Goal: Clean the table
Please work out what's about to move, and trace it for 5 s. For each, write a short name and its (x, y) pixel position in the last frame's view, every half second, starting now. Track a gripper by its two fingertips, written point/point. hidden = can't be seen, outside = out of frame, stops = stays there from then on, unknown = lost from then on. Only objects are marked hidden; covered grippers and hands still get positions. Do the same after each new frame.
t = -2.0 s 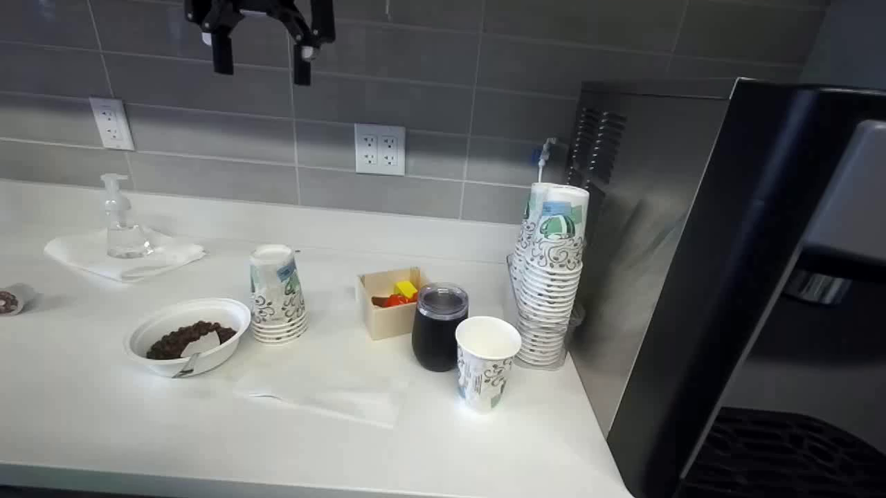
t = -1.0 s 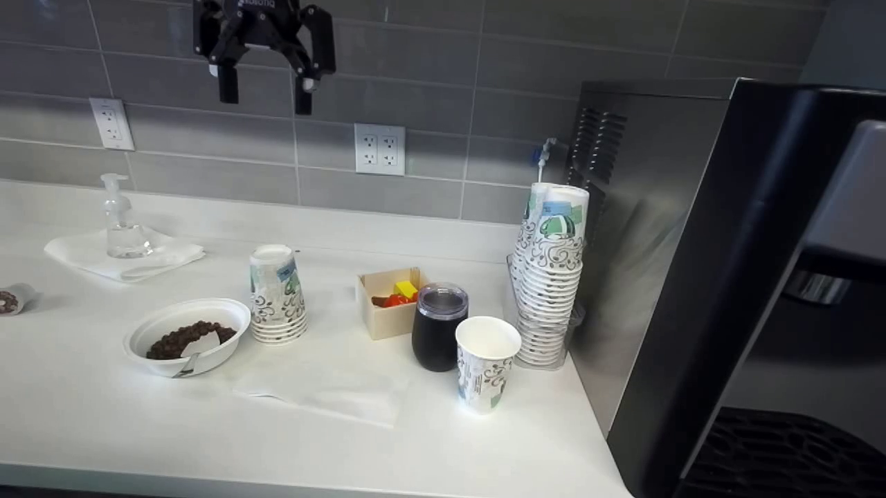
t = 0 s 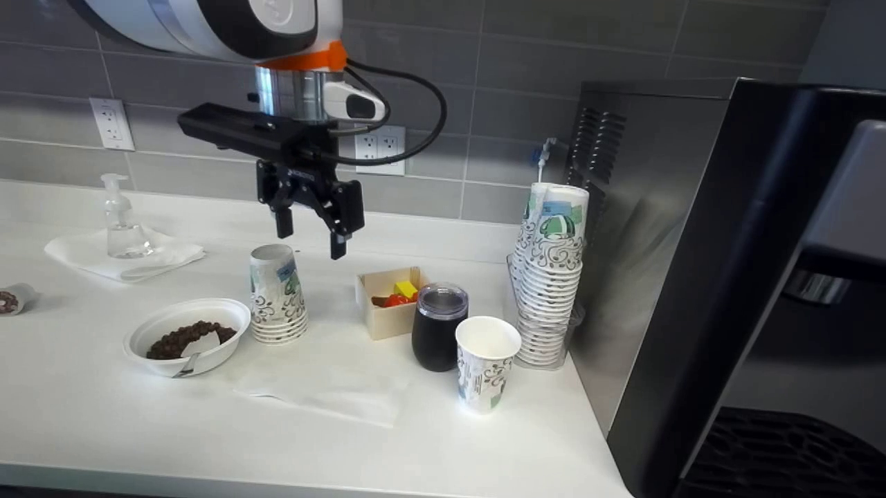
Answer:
white paper napkin: (321, 390) (321, 390) (321, 390) (321, 390) (321, 388) (324, 381) (331, 371) (337, 360) (318, 361) (329, 377) (356, 360)
gripper: (338, 256)/(288, 238) (345, 298)/(298, 280) (340, 338)/(293, 320) (334, 370)/(287, 351) (326, 388)/(292, 372) (316, 380)/(309, 376) (314, 373)/(313, 373) (320, 359)/(319, 358) (301, 355)/(301, 355) (314, 367)/(314, 367) (339, 348)/(338, 347)

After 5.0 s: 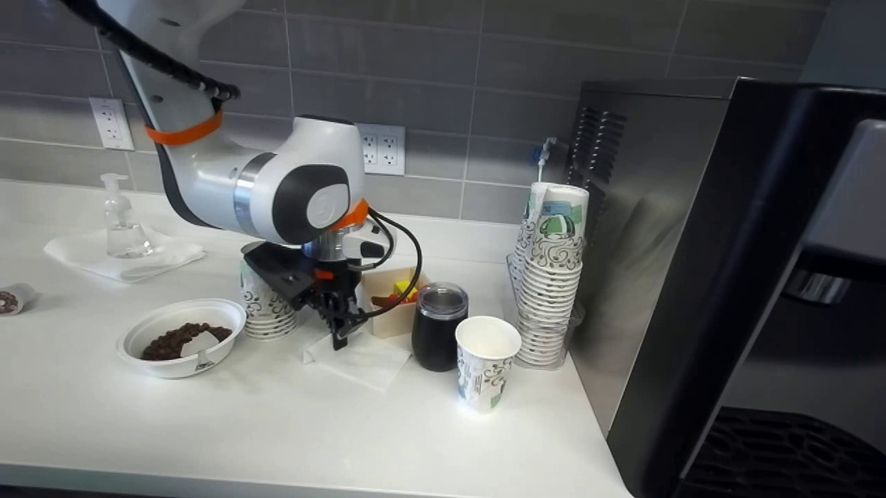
white paper napkin: (356, 360) (354, 365) (353, 371) (349, 390) (314, 381) (290, 380) (326, 394) (372, 396) (365, 402) (314, 388) (276, 398)
gripper: (339, 348)/(338, 347) (314, 324)/(313, 324) (338, 357)/(337, 356) (333, 380)/(333, 380) (298, 362)/(297, 362) (266, 369)/(265, 369) (308, 382)/(307, 381) (363, 375)/(362, 374) (359, 393)/(358, 392) (302, 374)/(301, 373) (252, 387)/(251, 386)

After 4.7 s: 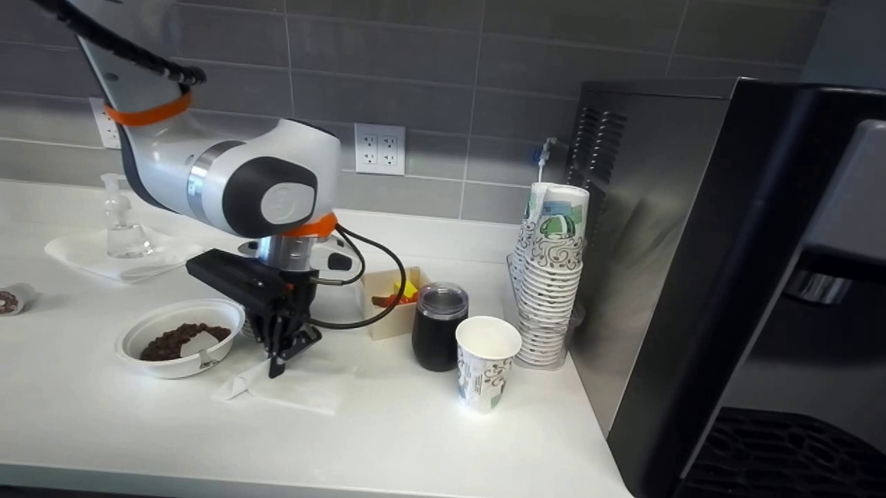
white paper napkin: (287, 386) (267, 409) (292, 407) (319, 403) (337, 403) (346, 428) (382, 447) (366, 413) (326, 411) (308, 405) (291, 399)
gripper: (275, 376)/(274, 375) (251, 399)/(250, 398) (294, 417)/(294, 416) (351, 406)/(351, 405) (322, 379)/(322, 379) (321, 419)/(321, 418) (374, 428)/(373, 427) (353, 385)/(352, 385) (316, 396)/(316, 395) (351, 380)/(351, 379) (301, 350)/(301, 349)

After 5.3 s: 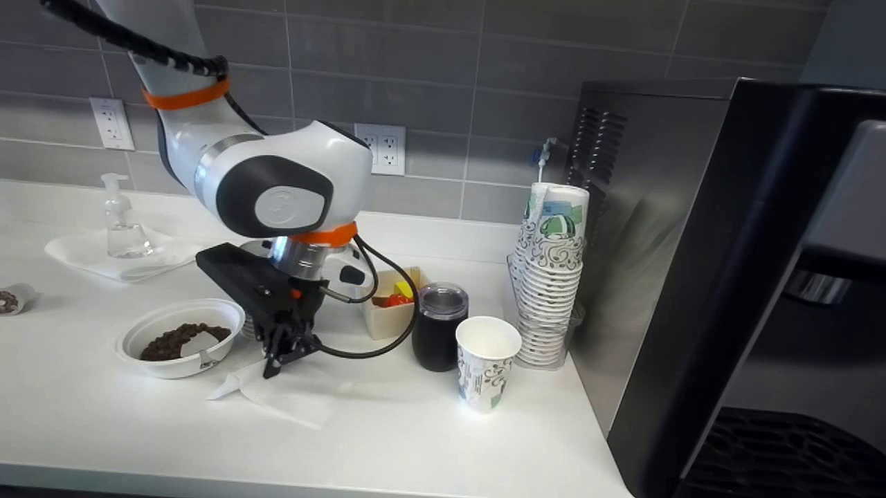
white paper napkin: (280, 394) (325, 388) (329, 371) (313, 362) (334, 364) (341, 353) (349, 342) (352, 355) (349, 380) (324, 390) (317, 396)
gripper: (269, 375)/(268, 374) (308, 380)/(307, 380) (328, 340)/(327, 339) (291, 349)/(290, 348) (329, 351)/(328, 351) (326, 330)/(326, 330) (327, 334)/(326, 333) (348, 352)/(347, 352) (336, 367)/(335, 366) (307, 376)/(306, 376) (305, 384)/(285, 366)

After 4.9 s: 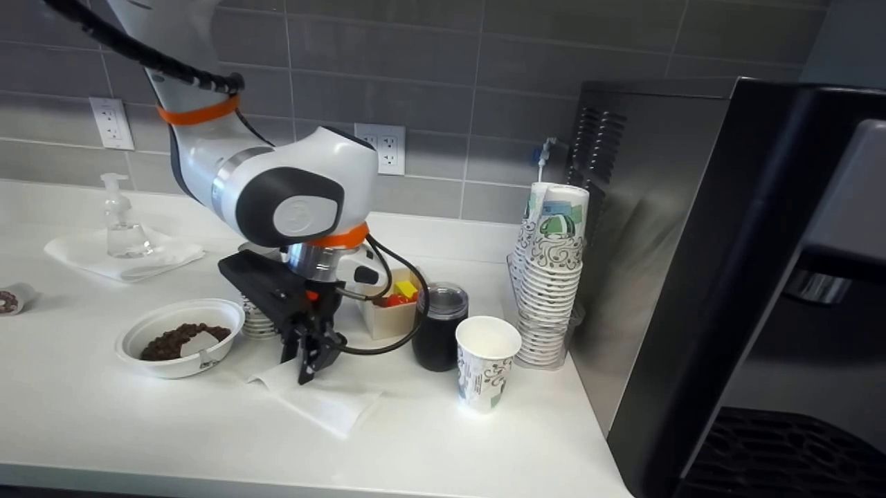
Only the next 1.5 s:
gripper: (304, 382)/(287, 366) (296, 388)/(258, 356) (303, 327)/(261, 308) (296, 287)/(253, 272)

